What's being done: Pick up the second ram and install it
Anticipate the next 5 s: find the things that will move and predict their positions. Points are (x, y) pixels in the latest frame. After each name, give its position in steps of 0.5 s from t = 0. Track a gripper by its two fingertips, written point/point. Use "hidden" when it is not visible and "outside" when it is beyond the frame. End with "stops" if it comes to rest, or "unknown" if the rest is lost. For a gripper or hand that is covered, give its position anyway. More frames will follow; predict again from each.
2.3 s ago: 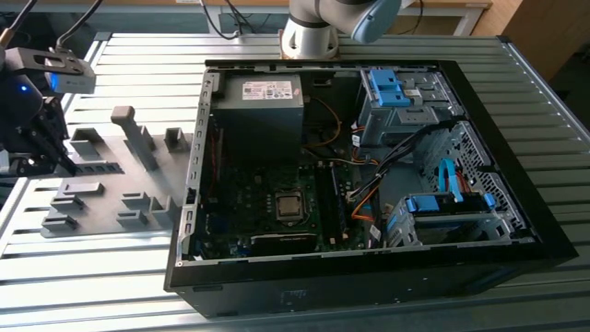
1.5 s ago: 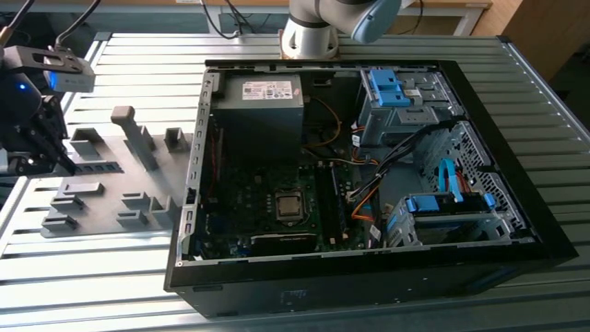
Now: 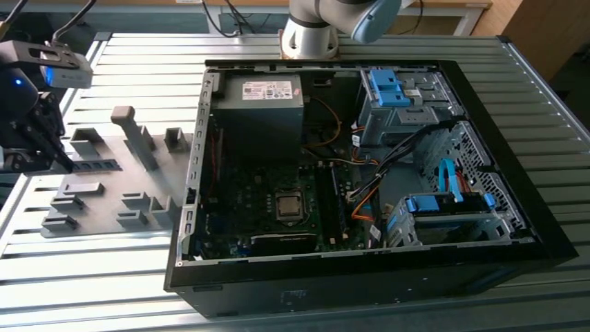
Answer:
green RAM stick: (71, 167) (70, 166) (69, 164) (68, 163) (67, 162) (65, 160) (63, 159) (61, 157) (60, 156) stops
gripper: (68, 169)/(67, 171) (66, 168)/(65, 170) (65, 167)/(64, 169) (64, 165)/(63, 168) (62, 164)/(61, 166) (61, 162)/(60, 165) (60, 161)/(58, 163) (58, 159)/(57, 162) (57, 158)/(56, 161) stops

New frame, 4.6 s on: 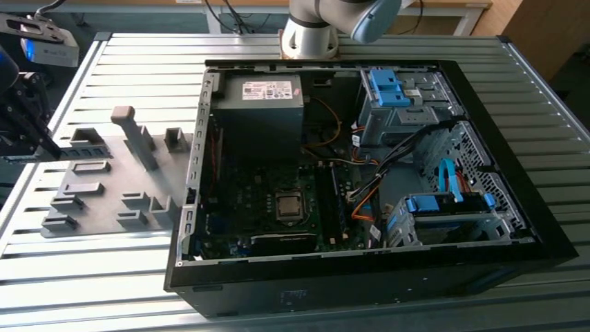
green RAM stick: (57, 154) (56, 152) (55, 151) (54, 149) (53, 147) (52, 145) (51, 143) (49, 141) (47, 139) (45, 138) (43, 135)
gripper: (55, 157)/(54, 159) (54, 155)/(53, 158) (53, 154)/(52, 156) (51, 152)/(50, 154) (49, 150)/(48, 152) (47, 148)/(46, 150) (45, 146)/(44, 148) (43, 144)/(42, 147) (41, 142)/(40, 145) (39, 140)/(37, 142) (36, 137)/(35, 140)

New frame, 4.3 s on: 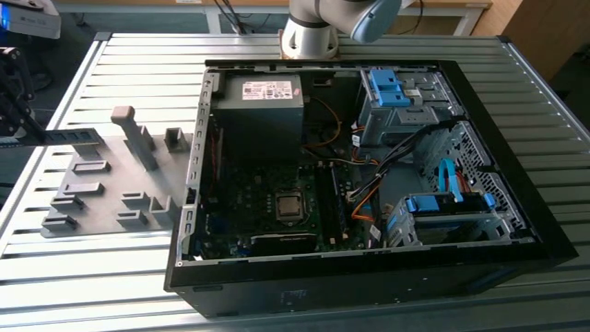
green RAM stick: (46, 138) (44, 136) (42, 134) (40, 132) (38, 130) (36, 128) (36, 127) (35, 126) (33, 124) (32, 122) (30, 120)
gripper: (40, 141)/(39, 143) (37, 138)/(36, 141) (35, 136)/(33, 138) (33, 134)/(32, 137) (32, 133)/(31, 136) (31, 132)/(30, 135) (30, 131)/(29, 134) (29, 130)/(28, 133) (28, 129)/(27, 131) (26, 127)/(25, 130) (24, 125)/(23, 128)

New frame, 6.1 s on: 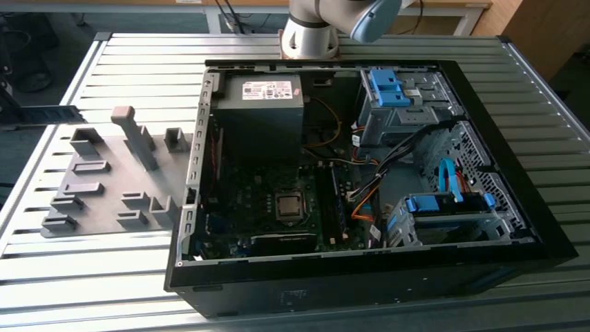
green RAM stick: (27, 115) (25, 112) (22, 109) (21, 106) (20, 105) stops
gripper: (20, 120)/(18, 123) (17, 118)/(16, 121) (15, 115)/(13, 118) (11, 112)/(9, 114) (7, 108)/(6, 111) (7, 107)/(5, 110) (8, 107)/(6, 110) (9, 107)/(7, 110) stops

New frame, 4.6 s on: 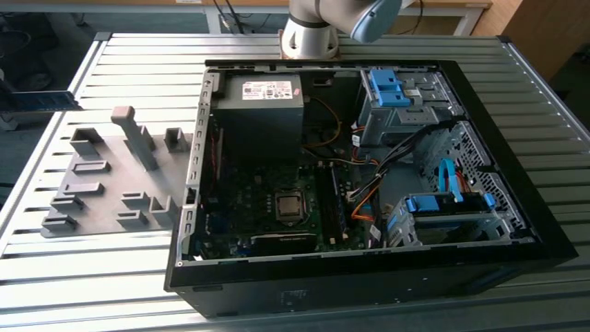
green RAM stick: (19, 101) (21, 101) (23, 101) (25, 101) (27, 101) (29, 101) (30, 101) (32, 101) stops
gripper: (12, 107)/(10, 110) (13, 107)/(11, 110) (14, 107)/(13, 110) (16, 107)/(15, 110) (18, 107)/(17, 110) (20, 107)/(19, 110) (22, 107)/(20, 110) (23, 107)/(22, 110) stops

